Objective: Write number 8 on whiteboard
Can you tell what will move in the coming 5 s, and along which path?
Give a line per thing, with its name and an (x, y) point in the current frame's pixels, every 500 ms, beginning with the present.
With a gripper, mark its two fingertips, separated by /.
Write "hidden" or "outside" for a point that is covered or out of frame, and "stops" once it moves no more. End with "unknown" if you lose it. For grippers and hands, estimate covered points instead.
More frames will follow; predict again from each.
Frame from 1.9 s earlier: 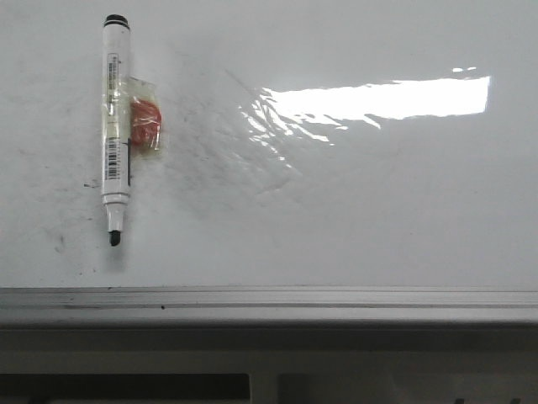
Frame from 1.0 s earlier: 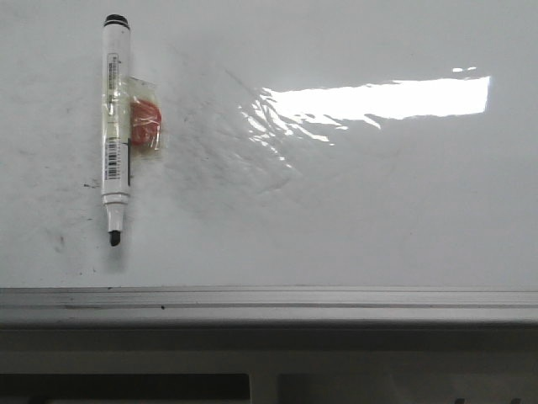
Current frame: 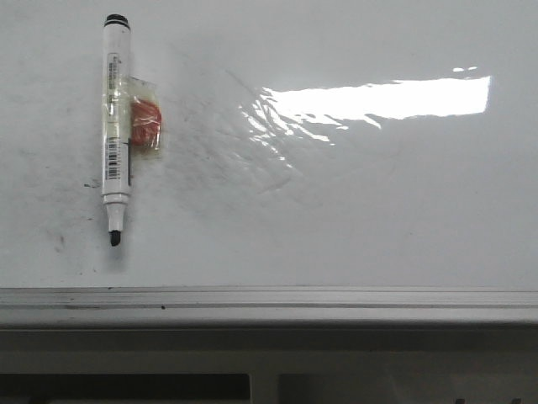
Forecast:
white marker with taped red magnet: (119, 128) (119, 128) (119, 128) (119, 128) (119, 128) (119, 128) (127, 126) (153, 142) (213, 137) (231, 148) (260, 135)
left gripper: outside outside outside outside outside outside (144, 155)/(122, 149) (156, 184)/(135, 173) (200, 204)/(176, 178) (216, 221)/(190, 188) (196, 170)/(167, 138)
right gripper: outside outside outside outside outside outside outside outside (279, 98)/(307, 97) (221, 106)/(260, 108) (230, 93)/(270, 95)

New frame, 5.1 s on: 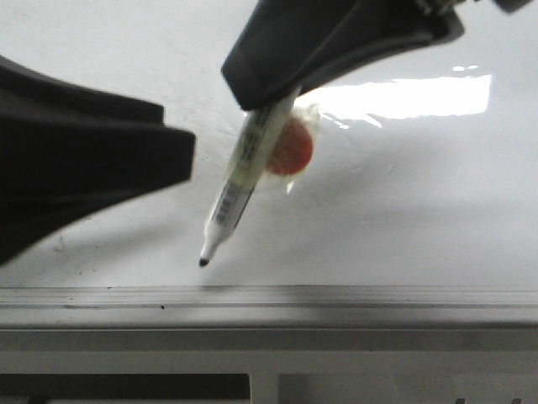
white marker with taped red magnet: (266, 131) (252, 4) (303, 19) (301, 17) (260, 10) (205, 32) (164, 63) (158, 71) (104, 110) (84, 133) (86, 143)
left gripper: (191, 156)/(161, 125) (25, 32)/(7, 13) (32, 33)/(13, 16) (35, 33)/(15, 16) (65, 58)/(41, 39) (133, 113)/(105, 88) (170, 140)/(142, 109) (170, 141)/(139, 111) (123, 155)/(98, 142) (108, 166)/(85, 164) (113, 175)/(88, 180)
right gripper: (235, 89)/(276, 91) outside outside outside outside outside (143, 9)/(199, 9) (134, 12)/(193, 12) (125, 23)/(205, 32) (119, 29)/(210, 43) (116, 32)/(208, 48)

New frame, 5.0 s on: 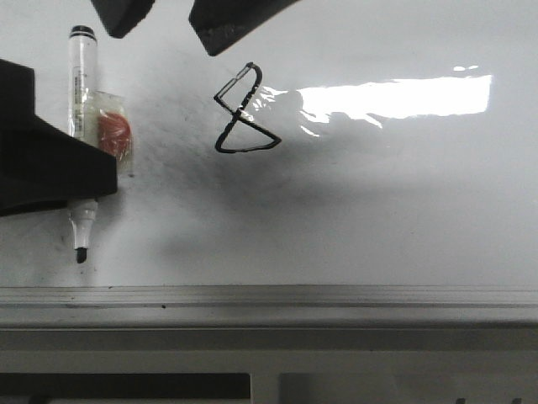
left gripper: (113, 175)/(88, 180) (104, 123)/(59, 153) outside outside outside outside outside outside outside outside outside
right gripper: (116, 32)/(208, 48) (107, 5)/(196, 10) outside outside outside outside outside outside outside outside outside

